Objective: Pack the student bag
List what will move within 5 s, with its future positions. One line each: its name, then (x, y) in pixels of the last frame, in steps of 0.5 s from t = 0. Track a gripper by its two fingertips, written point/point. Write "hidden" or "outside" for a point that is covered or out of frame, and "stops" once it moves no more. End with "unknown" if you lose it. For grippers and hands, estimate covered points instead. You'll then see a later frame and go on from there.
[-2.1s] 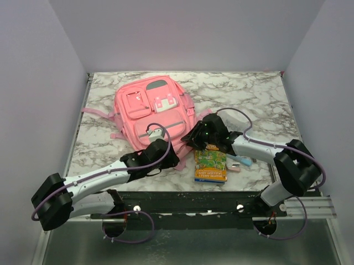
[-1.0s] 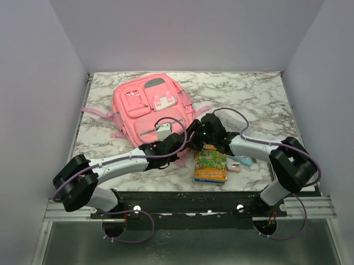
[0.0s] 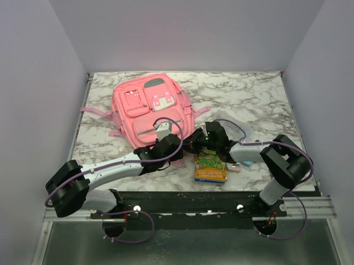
robot's left gripper: (175, 151)/(182, 150) (165, 158)/(180, 154) (164, 154)/(179, 151) (159, 152)/(174, 149) (158, 152)/(173, 149) (162, 147)/(170, 145) (161, 152)/(167, 150) (161, 156)/(168, 154) (159, 154)/(159, 154) (148, 149)/(148, 149) (164, 152)/(164, 152)
robot's right gripper: (176, 145)/(176, 146) (186, 135)/(191, 142) (182, 128)/(188, 135) (183, 128)/(192, 136) (178, 128)/(183, 133) (179, 127)/(179, 127) (175, 129)/(175, 129) (175, 128)/(175, 128) (181, 126)/(181, 126) (183, 112)/(183, 112) (179, 131)/(185, 138)

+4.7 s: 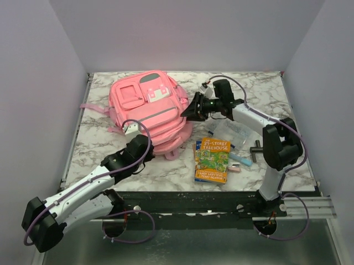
pink backpack: (150, 112) (151, 114) (147, 116) (146, 115) (147, 113) (147, 112) (143, 113) (139, 114) (132, 111) (128, 109) (128, 109)
robot's left gripper: (151, 150)/(151, 150) (166, 153)/(166, 153) (168, 155)/(168, 155) (171, 155)/(171, 155) (164, 150)/(164, 150) (145, 148)/(145, 148) (133, 142)/(133, 142) (119, 145)/(126, 138) (125, 147)/(138, 138) (169, 155)/(182, 155) (188, 159)/(203, 160)
robot's right gripper: (181, 116)/(185, 120) (173, 129)/(178, 137) (170, 132)/(176, 142) (169, 141)/(170, 143) (177, 124)/(177, 124) (179, 118)/(179, 118) (176, 116)/(176, 116) (162, 121)/(162, 121) (151, 122)/(159, 125) (198, 141)/(212, 142) (221, 167)/(236, 174)

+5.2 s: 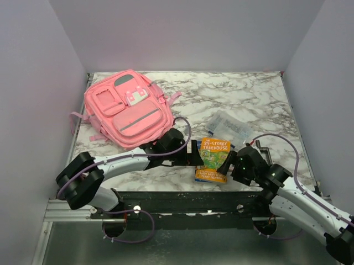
orange Treehouse book: (213, 160) (213, 160) (213, 160) (211, 157) (201, 151) (177, 139) (166, 134) (159, 122) (159, 116) (189, 116) (217, 116)
robot's left gripper: (189, 163)/(203, 163) (195, 168)/(200, 168) (198, 169)/(201, 169) (198, 170)/(201, 169) (192, 169)/(199, 169) (154, 138)/(165, 134) (158, 133)/(159, 132) (152, 119)/(152, 118) (154, 119)/(154, 118) (149, 150)/(159, 144) (139, 134)/(156, 133)
robot's right gripper: (218, 170)/(233, 178) (213, 167)/(225, 173) (214, 163)/(224, 169) (213, 161)/(218, 164) (212, 164)/(214, 165) (187, 141)/(188, 141) (178, 138)/(178, 140) (178, 135)/(174, 141) (171, 132)/(170, 134) (192, 128)/(192, 130) (218, 127)/(220, 129)

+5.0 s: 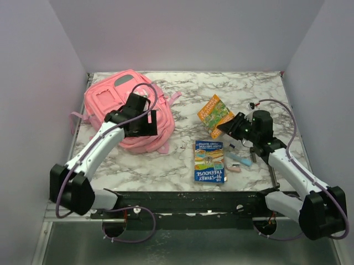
pink backpack: (128, 109) (128, 109) (128, 110) (134, 118) (138, 121) (145, 125) (148, 128) (143, 126) (143, 126) (140, 125) (139, 125)
orange Treehouse book: (217, 116) (216, 121) (207, 129) (187, 137) (168, 141) hidden hidden hidden hidden hidden hidden
robot's left gripper: (139, 134)/(156, 133) (149, 131)/(159, 134) (153, 129)/(153, 129) (149, 113)/(149, 113) (161, 115)/(161, 115) (172, 120)/(172, 120) (172, 120)/(172, 120) (169, 119)/(169, 119) (166, 118)/(166, 118) (165, 117)/(165, 117) (161, 116)/(161, 116)
robot's right gripper: (218, 127)/(220, 128) (219, 132)/(221, 133) (213, 138)/(215, 139) (198, 144)/(199, 145) (179, 144)/(180, 146) (161, 125)/(161, 127) (153, 121)/(154, 123) (147, 120)/(150, 123) (153, 126)/(158, 132) (147, 125)/(149, 128) (164, 131)/(171, 134)

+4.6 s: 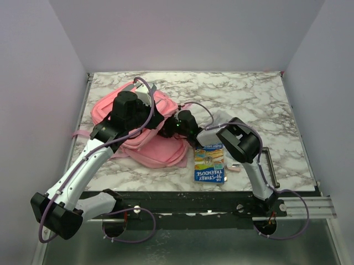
robot's left gripper: (164, 117)/(164, 117) (160, 117)/(160, 117) (156, 142)/(163, 142) (183, 162)/(198, 164) (192, 169)/(205, 170) (199, 170)/(201, 171) (198, 164)/(199, 164) (197, 153)/(197, 153) (192, 166)/(200, 165) (196, 165)/(200, 165) (197, 165)/(200, 165)
robot's right gripper: (149, 128)/(152, 131) (172, 137)/(181, 139) (209, 154)/(222, 158) (217, 165)/(230, 171) (214, 170)/(227, 176) (213, 171)/(225, 176) (211, 170)/(223, 176) (209, 165)/(217, 174) (209, 173)/(218, 181) (204, 178)/(213, 185) (208, 172)/(212, 178)

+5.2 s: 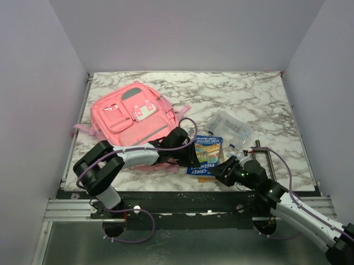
blue Treehouse book: (206, 156) (203, 151) (189, 133) (170, 122) (161, 123) (158, 121) (156, 116) (172, 117) (212, 114) (228, 117) (221, 124)
robot's left gripper: (197, 166)/(200, 166) (195, 168)/(201, 168) (172, 136)/(186, 136) (156, 131)/(166, 128) (162, 128)/(163, 128) (157, 124)/(157, 123) (157, 118)/(157, 118) (158, 124)/(158, 122) (158, 141)/(167, 134) (161, 153)/(175, 154) (160, 155)/(160, 155)
robot's right gripper: (209, 169)/(212, 174) (207, 169)/(208, 170) (202, 148)/(204, 149) (181, 141)/(181, 141) (183, 143)/(181, 143) (180, 133)/(176, 135) (165, 130)/(163, 133) (165, 131)/(165, 133) (211, 121)/(214, 123) (227, 130)/(231, 131) (227, 135)/(231, 135)

